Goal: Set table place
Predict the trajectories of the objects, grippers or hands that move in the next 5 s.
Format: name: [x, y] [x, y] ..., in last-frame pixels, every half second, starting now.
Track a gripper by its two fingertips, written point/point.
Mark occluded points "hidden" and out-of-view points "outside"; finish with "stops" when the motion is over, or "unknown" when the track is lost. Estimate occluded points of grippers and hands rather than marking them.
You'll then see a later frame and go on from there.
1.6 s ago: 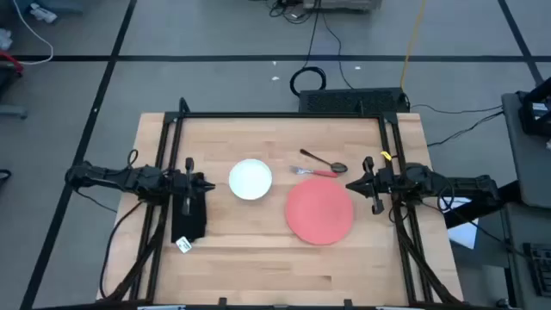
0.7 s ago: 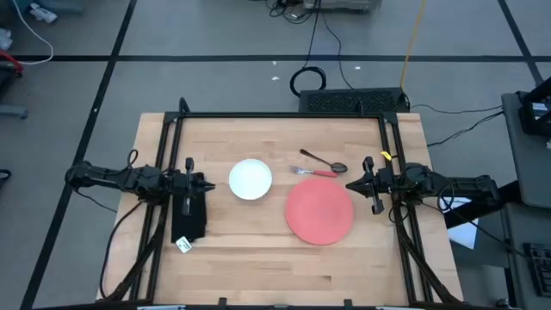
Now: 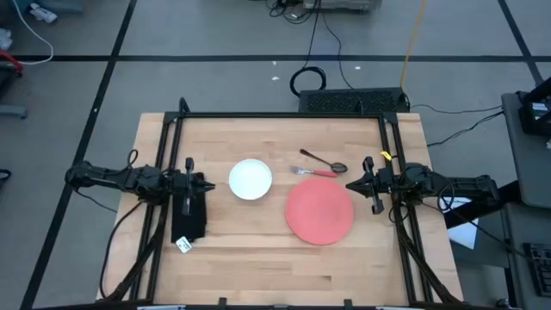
robot's left gripper: [216, 185]/[216, 187] [216, 185]/[216, 187] [216, 185]/[216, 187] [216, 185]/[216, 187] [216, 185]/[216, 187] [216, 184]/[216, 186] [212, 178]/[212, 180] [213, 170]/[213, 172] [218, 162]/[218, 164] [221, 161]/[223, 166] [220, 159]/[222, 164]
robot's right gripper: [346, 186]/[346, 186] [346, 186]/[346, 186] [346, 186]/[346, 186] [346, 186]/[346, 186] [347, 185]/[347, 185] [347, 185]/[347, 185] [349, 183]/[349, 183] [349, 183]/[349, 183] [346, 170]/[346, 170] [342, 174]/[342, 173] [334, 192]/[334, 180]

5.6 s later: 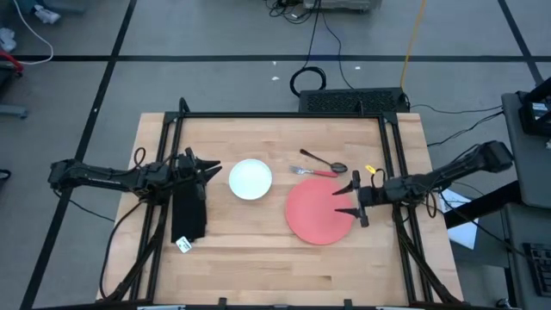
robot's left gripper: [221, 161]/[223, 166] [222, 164]/[224, 169] [240, 168]/[243, 178] [248, 166]/[252, 179] [248, 173]/[250, 186] [255, 181]/[255, 194] [254, 181]/[253, 195] [250, 180]/[250, 194] [248, 191]/[247, 206] stops
robot's right gripper: [334, 209]/[332, 194] [333, 205]/[332, 190] [333, 190]/[335, 176] [338, 190]/[339, 179] [341, 186]/[341, 185] stops

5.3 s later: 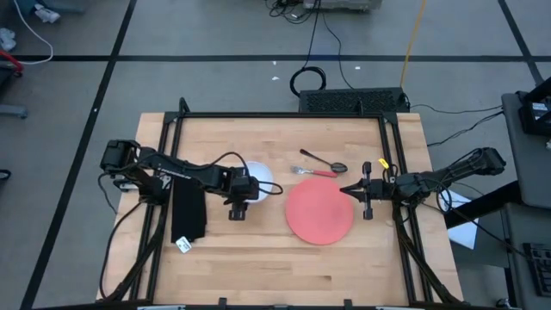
white bowl: [252, 182] [251, 179] [269, 180] [281, 179] [305, 191] [316, 201] [320, 209] stops
robot's left gripper: [249, 190]/[249, 201] [249, 198]/[249, 198] [266, 200]/[266, 200] [276, 200]/[276, 200] [297, 211]/[297, 211] [306, 220]/[306, 220] [309, 228]/[309, 228] [309, 227]/[309, 227] [309, 224]/[308, 226] [311, 222]/[307, 228] [307, 220]/[297, 233]

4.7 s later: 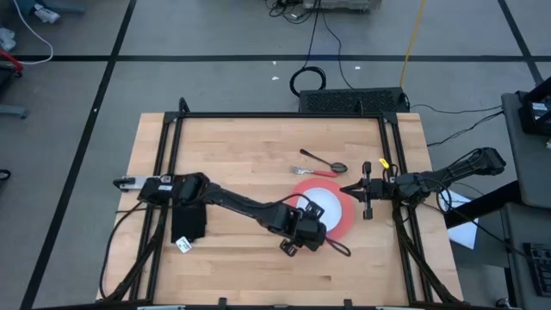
robot's left gripper: [316, 222]/[309, 231] [292, 214]/[283, 228] [290, 198]/[286, 208] [282, 207]/[279, 215] [288, 192]/[286, 202] [284, 185]/[286, 192] [283, 190]/[286, 197] [282, 185]/[287, 194] [284, 186]/[289, 195] [289, 191]/[293, 200] [291, 192]/[295, 202]

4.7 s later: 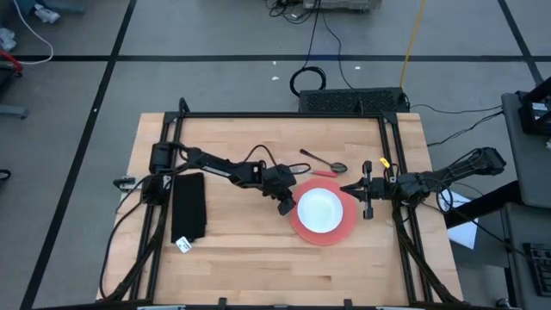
white bowl: [320, 210] [319, 210] [307, 226] [304, 225] [302, 224] [289, 210] [290, 222] [294, 226] [298, 230] stops
pink plate: [322, 212] [322, 212] [305, 229] [303, 228] [300, 227] [299, 208] [302, 182] [298, 182] [294, 183] stops
robot's left gripper: [291, 193]/[295, 202] [290, 193]/[294, 201] [292, 197]/[292, 197] [287, 200]/[288, 200] [283, 195]/[283, 196] [274, 193]/[274, 194] [272, 194]/[272, 194] [271, 194]/[271, 194] [275, 191]/[276, 196] [221, 161]/[223, 167] [195, 156]/[198, 160]

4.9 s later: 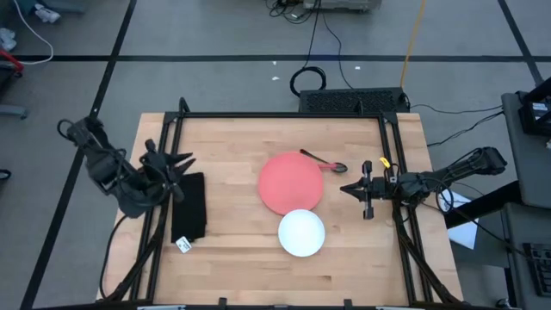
robot's left gripper: [193, 152]/[196, 157] [200, 167]/[203, 171] [202, 168]/[205, 171] [203, 166]/[207, 169] [205, 166]/[208, 170] [207, 169]/[210, 173] [208, 171]/[211, 175] [208, 171]/[211, 175] [210, 175]/[212, 179] stops
robot's right gripper: [340, 188]/[340, 188] [342, 185]/[342, 185] [340, 187]/[340, 187] [337, 177]/[338, 173] [326, 169]/[332, 160] [322, 172]/[329, 165] [322, 202]/[323, 191] [323, 227]/[324, 214] [321, 222]/[329, 210] [321, 223]/[328, 212] [320, 228]/[328, 216]

